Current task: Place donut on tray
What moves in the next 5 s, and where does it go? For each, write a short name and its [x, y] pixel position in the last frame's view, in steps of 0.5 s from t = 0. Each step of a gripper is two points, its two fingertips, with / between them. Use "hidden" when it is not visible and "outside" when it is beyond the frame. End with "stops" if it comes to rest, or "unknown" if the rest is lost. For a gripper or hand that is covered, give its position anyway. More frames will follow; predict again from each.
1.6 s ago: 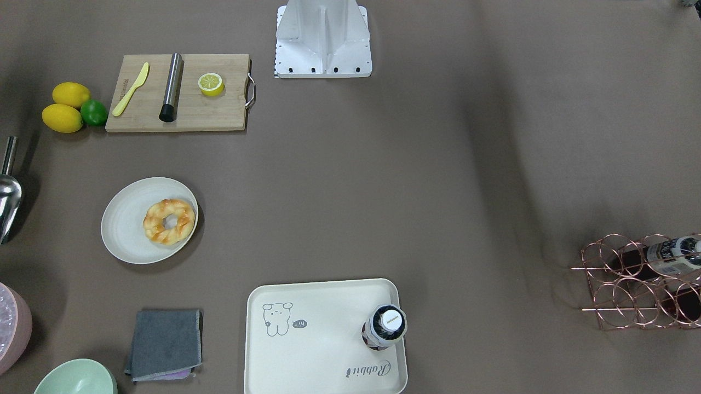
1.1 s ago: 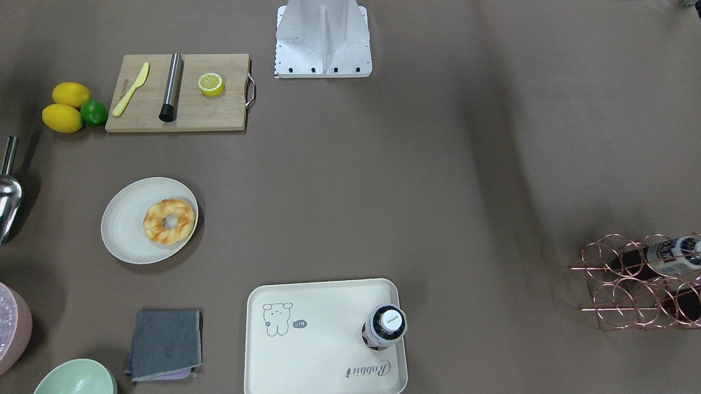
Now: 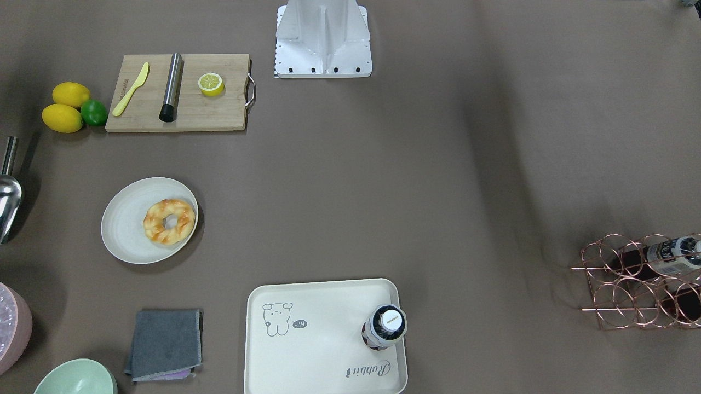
black robot gripper: outside outside outside outside outside [101, 205]/[98, 213] [117, 219]/[114, 226] [116, 217]/[112, 225] [115, 216]/[111, 223] [115, 214]/[112, 220] [117, 211]/[114, 217]

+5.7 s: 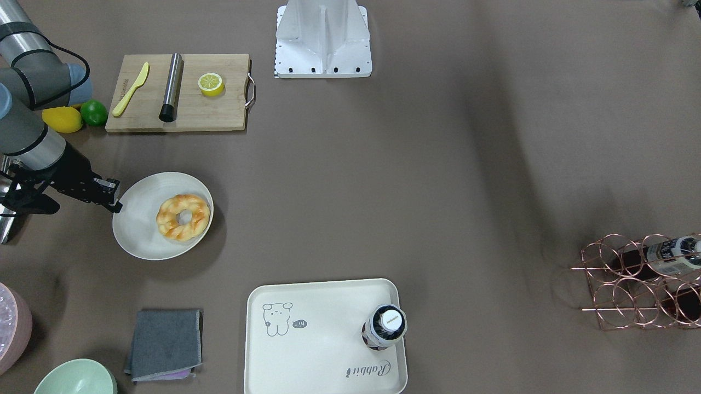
white round plate: [163, 216] [202, 239] [240, 263] [269, 288] [282, 316] [288, 324] [294, 331] stops
golden donut: [183, 217] [221, 241] [260, 266] [288, 292] [299, 321] [305, 328] [311, 335] stops
black robot gripper: [121, 206]/[117, 212] [160, 223]/[155, 230] [199, 241]/[193, 248] [231, 263]/[224, 269] [249, 290]/[242, 296] [259, 295]/[252, 301] [269, 299]/[262, 307] [259, 289]/[253, 297] [210, 259]/[205, 267] [97, 205]/[91, 213] outside

